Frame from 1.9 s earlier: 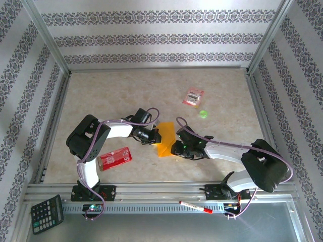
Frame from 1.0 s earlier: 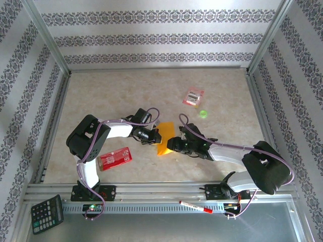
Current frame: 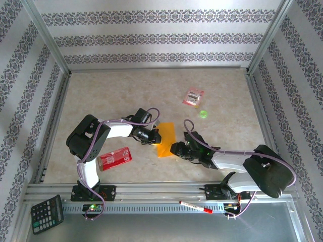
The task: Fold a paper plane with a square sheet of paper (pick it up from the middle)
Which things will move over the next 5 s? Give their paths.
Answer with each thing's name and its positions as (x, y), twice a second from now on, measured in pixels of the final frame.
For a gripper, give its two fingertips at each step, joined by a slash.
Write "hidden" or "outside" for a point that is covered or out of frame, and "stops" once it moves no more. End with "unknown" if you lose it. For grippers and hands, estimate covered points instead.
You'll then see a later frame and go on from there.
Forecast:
orange folded paper: (166, 139) (173, 135) (180, 131) (181, 131) (173, 137) (165, 143) stops
robot's left gripper: (161, 143)/(161, 143) (161, 143)/(161, 143) (155, 125)/(161, 123) (144, 125)/(148, 122) (154, 131)/(155, 129) (161, 131)/(163, 130) (159, 135)/(160, 134) stops
robot's right gripper: (171, 149)/(174, 151) (173, 150)/(173, 150) (182, 135)/(182, 135) (169, 151)/(169, 151) (161, 156)/(161, 156) (159, 154)/(160, 154) (159, 152)/(161, 151) (160, 150)/(162, 149) (163, 146)/(164, 146) (164, 145)/(165, 145) (167, 145)/(167, 145)

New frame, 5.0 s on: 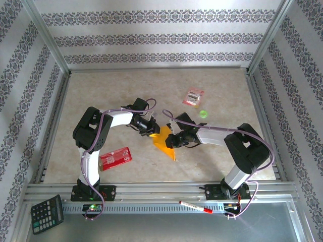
robot's left gripper: (159, 135)/(160, 135) (159, 135)/(160, 135) (159, 135)/(160, 135) (159, 135)/(160, 135) (159, 135)/(160, 135) (159, 135)/(161, 134) (156, 127)/(159, 126) (155, 141)/(157, 140) (170, 150)/(170, 150) (171, 154)/(171, 154) (171, 155)/(171, 155)

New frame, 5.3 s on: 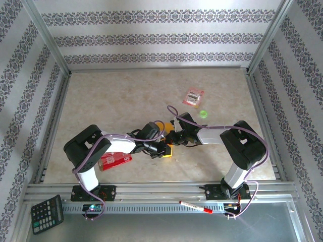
robot's left gripper: (171, 155)/(172, 155) (172, 155)/(172, 155) (172, 156)/(172, 155) (170, 157)/(170, 157) (171, 157)/(171, 157) (168, 156)/(169, 156) (167, 149)/(167, 149) (165, 149)/(166, 148) (163, 145)/(163, 145) (162, 141)/(163, 140) (159, 142)/(160, 141)

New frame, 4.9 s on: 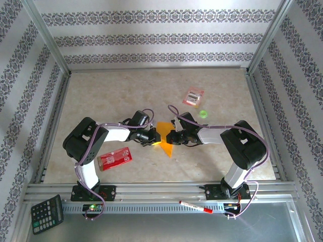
robot's right gripper: (167, 141)/(167, 141) (167, 141)/(167, 141) (167, 141)/(167, 141) (169, 141)/(170, 141) (171, 138)/(172, 138) (163, 150)/(163, 150) (164, 153)/(164, 153) (168, 157)/(168, 157) (166, 151)/(166, 151) (167, 153)/(167, 153) (167, 153)/(167, 153)

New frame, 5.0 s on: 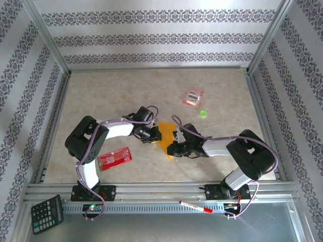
robot's left gripper: (160, 141)/(161, 141) (167, 147)/(167, 147) (165, 148)/(165, 148) (162, 143)/(162, 143) (157, 135)/(157, 135) (148, 130)/(150, 129) (151, 139)/(157, 136) (154, 139)/(160, 135) (155, 141)/(161, 138) stops
robot's right gripper: (167, 153)/(167, 153) (167, 153)/(167, 153) (167, 154)/(167, 154) (167, 154)/(167, 154) (167, 154)/(167, 154) (170, 154)/(171, 155) (171, 141)/(176, 141) (175, 143)/(176, 143) (177, 143)/(177, 143) (175, 142)/(179, 143) (171, 142)/(174, 142)

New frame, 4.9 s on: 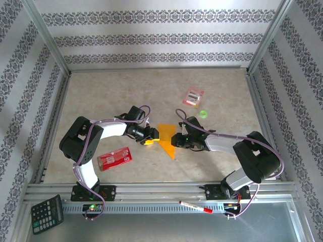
robot's left gripper: (154, 142)/(159, 140) (154, 142)/(160, 140) (157, 140)/(161, 137) (157, 139)/(161, 137) (158, 139)/(162, 137) (157, 139)/(162, 137) (158, 140)/(163, 138) (161, 139)/(165, 137) (163, 138)/(163, 138) (156, 141)/(156, 141) (156, 139)/(156, 139)
robot's right gripper: (172, 142)/(175, 143) (171, 141)/(171, 141) (171, 142)/(172, 142) (174, 144)/(174, 144) (174, 144)/(174, 144) (174, 144)/(174, 144) (174, 144)/(174, 144) (175, 144)/(175, 144) (175, 143)/(176, 143) (165, 140)/(169, 138) (159, 150)/(164, 147)

